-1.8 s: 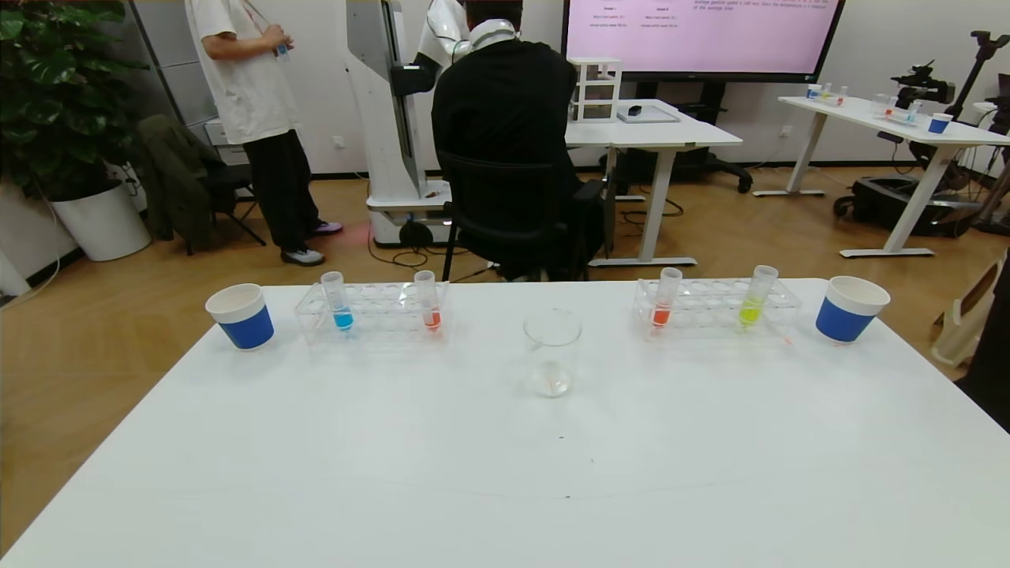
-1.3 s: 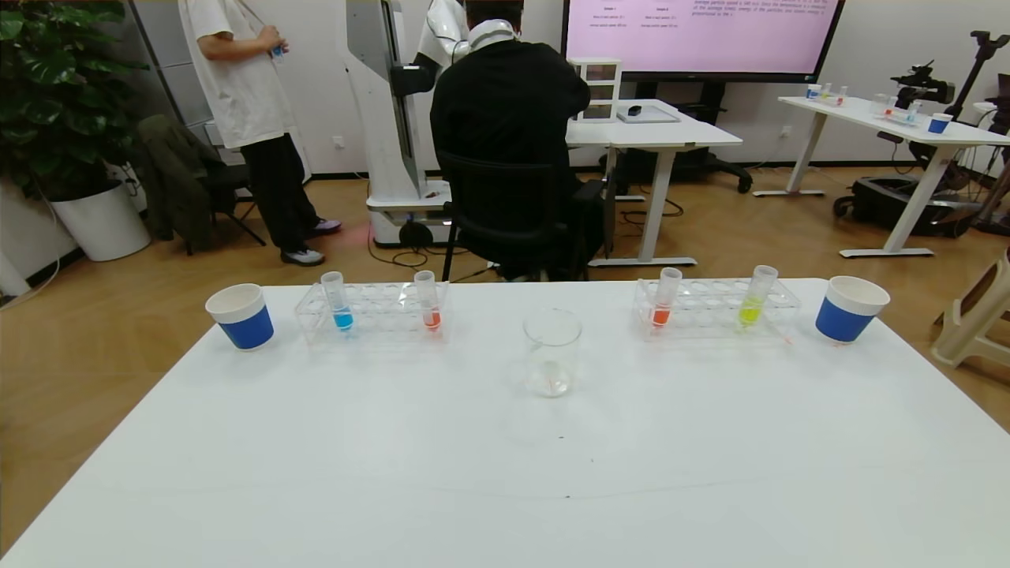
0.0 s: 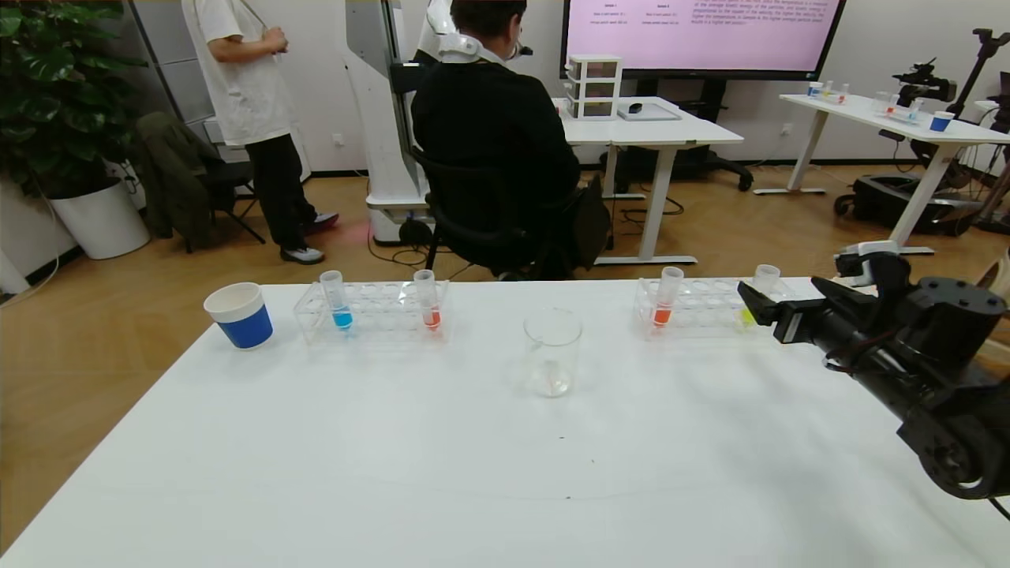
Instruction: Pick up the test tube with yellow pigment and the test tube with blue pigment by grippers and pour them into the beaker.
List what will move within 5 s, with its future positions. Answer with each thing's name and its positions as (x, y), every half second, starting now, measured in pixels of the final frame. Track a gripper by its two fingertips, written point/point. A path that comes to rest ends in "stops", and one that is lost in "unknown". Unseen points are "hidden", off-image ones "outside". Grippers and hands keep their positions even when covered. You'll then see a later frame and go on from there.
test tube with yellow pigment: (757, 298) (757, 298) (757, 298) (760, 286) (763, 275) (763, 261) (719, 228) (674, 198) (600, 217) (570, 246) (564, 262)
right gripper: (739, 284)/(813, 279) (729, 297)/(797, 296) (728, 278)/(792, 279) (736, 267)/(790, 269) (745, 256)/(787, 259) (750, 244)/(781, 247) (705, 212)/(738, 212) (658, 184)/(692, 181) (584, 216)/(616, 204) (552, 258)/(569, 232) (548, 274)/(558, 245)

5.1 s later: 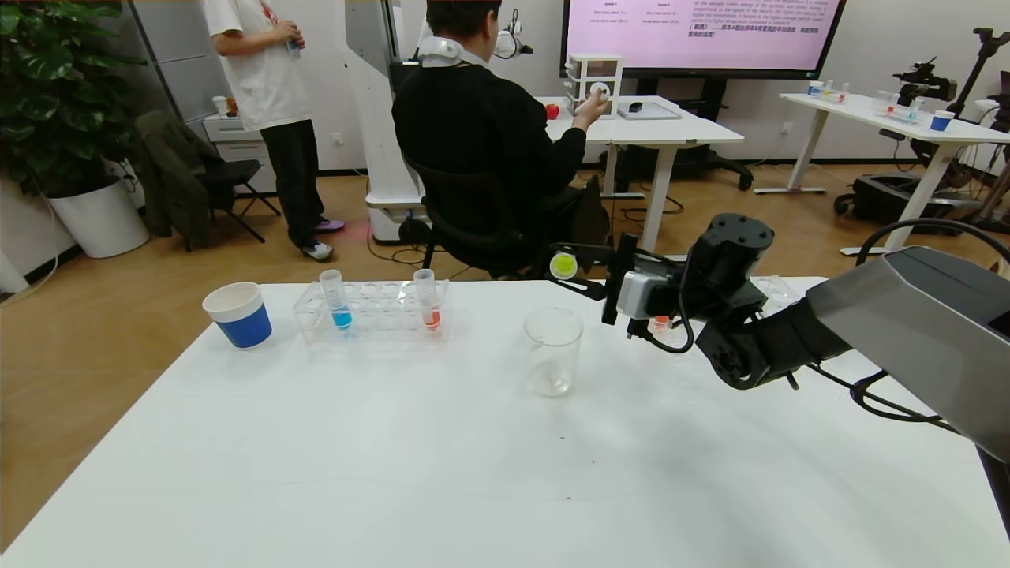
test tube with yellow pigment: (563, 263) (559, 262) (556, 260) (557, 255) (555, 251) (554, 245) (554, 235) (553, 224) (564, 220) (608, 233) (652, 247)
right gripper: (548, 276)/(557, 246) (548, 278)/(549, 248) (548, 277)/(546, 247) (550, 273)/(547, 243) (550, 270)/(546, 240) (548, 267)/(544, 237) (546, 258)/(543, 229) (543, 243)/(543, 213) (553, 232)/(558, 205) (595, 231)/(614, 216) (637, 231)/(669, 226)

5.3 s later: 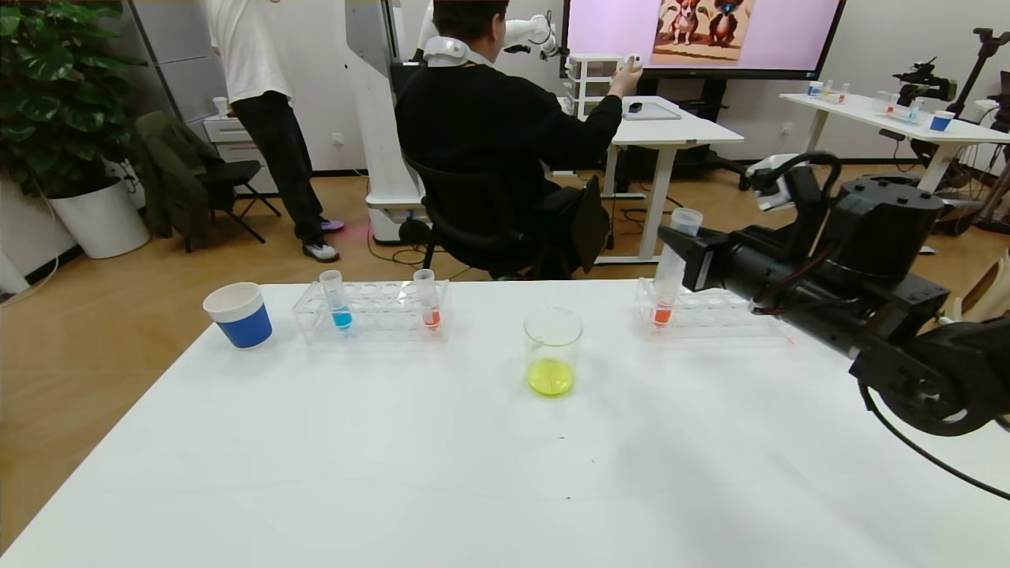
test tube with yellow pigment: (675, 254) (792, 241) (897, 232) (895, 250) (881, 269) (868, 289) (858, 308) stops
right gripper: (660, 230)/(699, 232) (777, 219)/(817, 221) (883, 210)/(923, 213) (882, 228)/(922, 232) (869, 248)/(906, 251) (854, 261)/(897, 261) (836, 259)/(900, 252) (782, 226)/(845, 216) (749, 182)/(822, 173) (781, 150)/(870, 144) outside

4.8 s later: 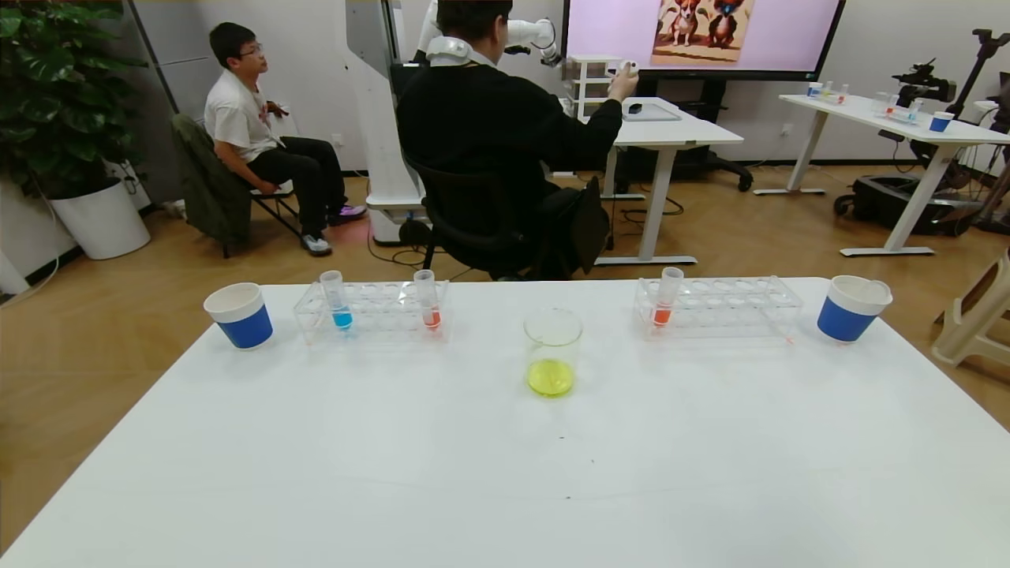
left gripper: outside outside outside outside outside outside outside (64, 222)/(159, 227) (214, 247)/(302, 251) (277, 297)/(350, 297) (293, 292)/(361, 292)

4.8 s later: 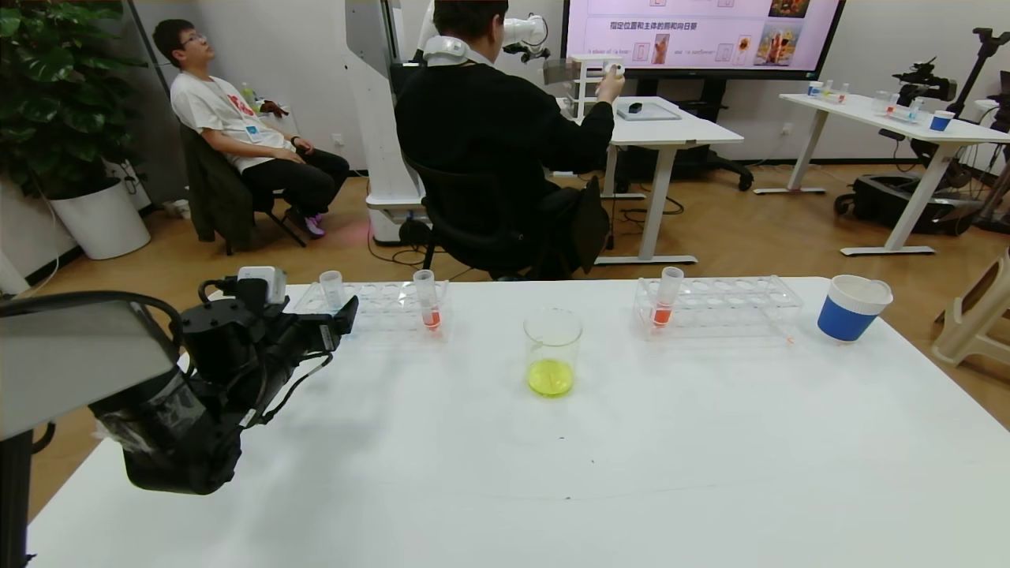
test tube with blue pigment: (336, 301) (336, 301) (336, 301) (335, 301) (331, 295) (333, 273) (364, 239) (401, 207) (480, 210) (515, 228) (533, 244)
left gripper: (287, 298)/(357, 298) (302, 283)/(367, 282) (306, 282)/(365, 280) (311, 282)/(358, 278) (315, 278)/(344, 271) (314, 256)/(346, 251) (345, 220)/(378, 217) (382, 185)/(417, 186) (471, 193)/(504, 203) (516, 212)/(536, 233) (544, 225)/(548, 255)

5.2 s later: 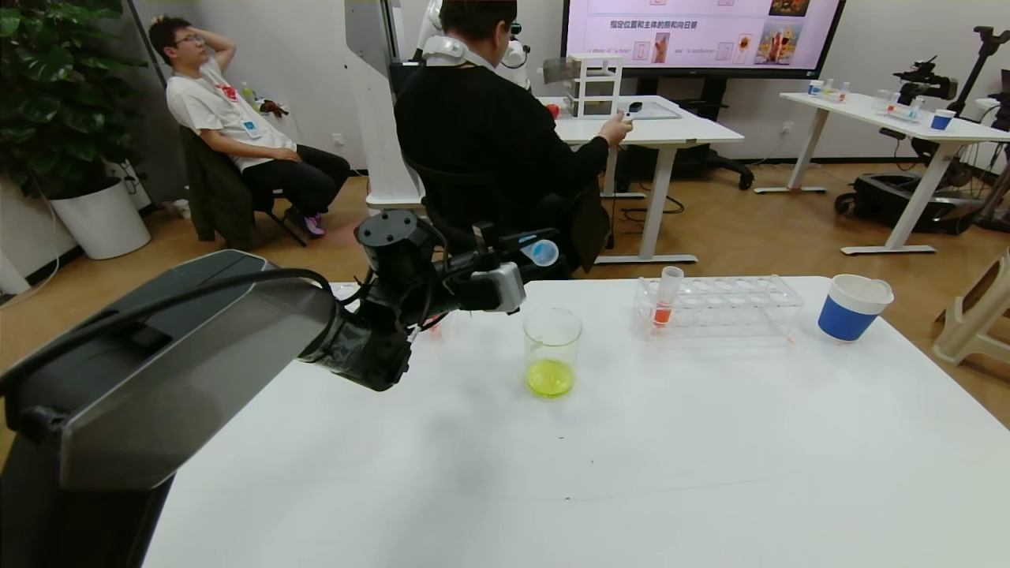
left gripper: (554, 232)/(554, 262) (554, 248)/(546, 277) (549, 256)/(540, 284) (550, 258)/(540, 286) (551, 260)/(540, 287) (552, 262)/(540, 289) (553, 266)/(539, 291) (543, 257)/(533, 282) (502, 224)/(514, 239) (462, 197)/(491, 204) (423, 197)/(454, 201)

